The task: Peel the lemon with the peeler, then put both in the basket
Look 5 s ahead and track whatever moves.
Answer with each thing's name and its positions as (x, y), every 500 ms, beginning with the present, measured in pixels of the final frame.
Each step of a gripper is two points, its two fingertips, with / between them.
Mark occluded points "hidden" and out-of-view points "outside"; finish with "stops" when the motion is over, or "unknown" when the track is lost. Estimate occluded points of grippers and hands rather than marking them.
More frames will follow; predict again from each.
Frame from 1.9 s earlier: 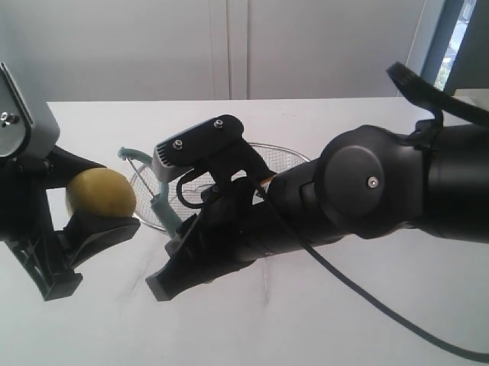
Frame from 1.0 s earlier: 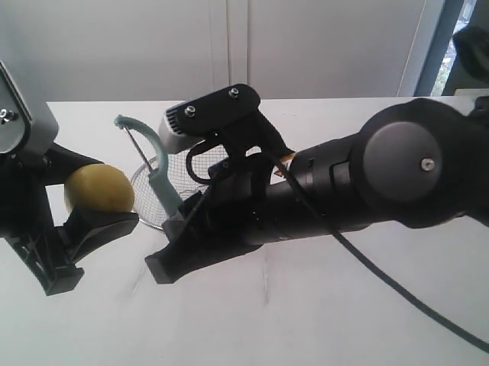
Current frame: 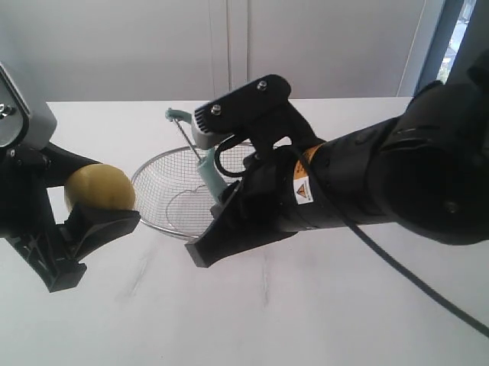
teal peeler: (206, 164) (162, 193) (154, 196) (158, 178) (189, 130) (210, 137) (172, 175) (169, 192) (148, 203) (147, 202) (165, 161)
robot's right gripper: (216, 217)/(236, 203) (173, 246)/(194, 231) (164, 252)/(185, 236) (162, 238)/(184, 222) (199, 195)/(224, 177) (228, 205)/(252, 184) (191, 231)/(211, 214) (175, 248)/(196, 234) (157, 257)/(179, 241) (158, 257)/(180, 242) (163, 237)/(186, 220)

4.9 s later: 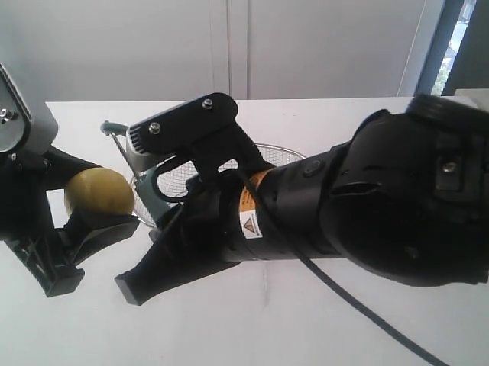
teal peeler: (145, 184) (244, 69) (306, 84) (226, 125) (204, 152) (171, 185) (162, 194) (157, 199) (173, 119) (254, 59) (287, 53)
robot's left gripper: (99, 176)/(138, 223) (99, 176)/(138, 223) (99, 176)/(138, 223) (99, 176)/(138, 223) (99, 177)/(138, 223) (99, 176)/(138, 222) (96, 168)/(137, 214) stops
robot's right gripper: (155, 243)/(178, 227) (242, 135)/(270, 118) (292, 155)/(318, 135) (230, 191)/(254, 171) (206, 208)/(227, 192) (184, 236)/(204, 220) (169, 243)/(190, 228) (163, 250)/(185, 234) (169, 191)/(195, 176) (245, 129)/(275, 114) (283, 114)/(310, 100)

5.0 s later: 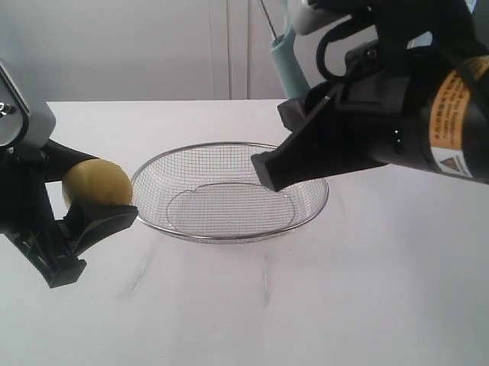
teal peeler: (287, 53) (309, 52) (287, 99) (278, 117) (272, 136) (269, 157) (267, 175) (268, 180) (269, 182) (269, 184) (228, 207)
robot's right gripper: (283, 114)/(310, 100) (302, 97)/(325, 88) (283, 131)/(302, 124) (275, 149)/(291, 141) (267, 164)/(282, 157) (263, 187)/(277, 182) (264, 198)/(278, 192) (265, 203)/(279, 197) (267, 209)/(281, 203) (267, 209)/(281, 203) (263, 207)/(284, 199)

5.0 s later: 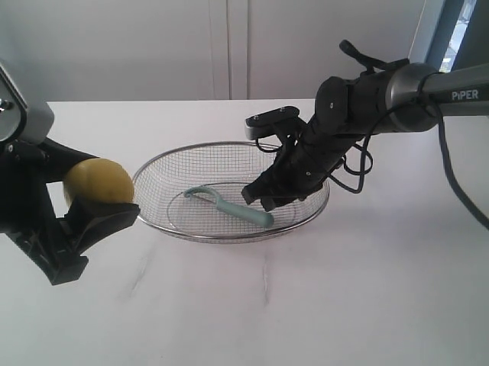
yellow lemon: (99, 187) (99, 187) (99, 188) (148, 143) (157, 170) (162, 192) (169, 194) (176, 195) (182, 196) stops
teal peeler: (228, 207) (219, 207) stops
robot's left gripper: (97, 168)/(138, 211) (97, 168)/(138, 211) (98, 169)/(139, 213) (144, 133)/(183, 165) (154, 167)/(188, 188) (157, 190)/(189, 210) (168, 195)/(202, 211) (169, 193)/(204, 209) (171, 176)/(204, 191) (116, 107)/(119, 108) (31, 106)/(34, 108)
robot's right gripper: (263, 207)/(284, 199) (266, 154)/(279, 149) (323, 61)/(323, 61) (461, 81)/(462, 81) (454, 101)/(454, 101) (452, 101)/(453, 101) (455, 100)/(455, 100) (455, 100)/(455, 100) (456, 102)/(456, 102) (472, 92)/(473, 92) outside

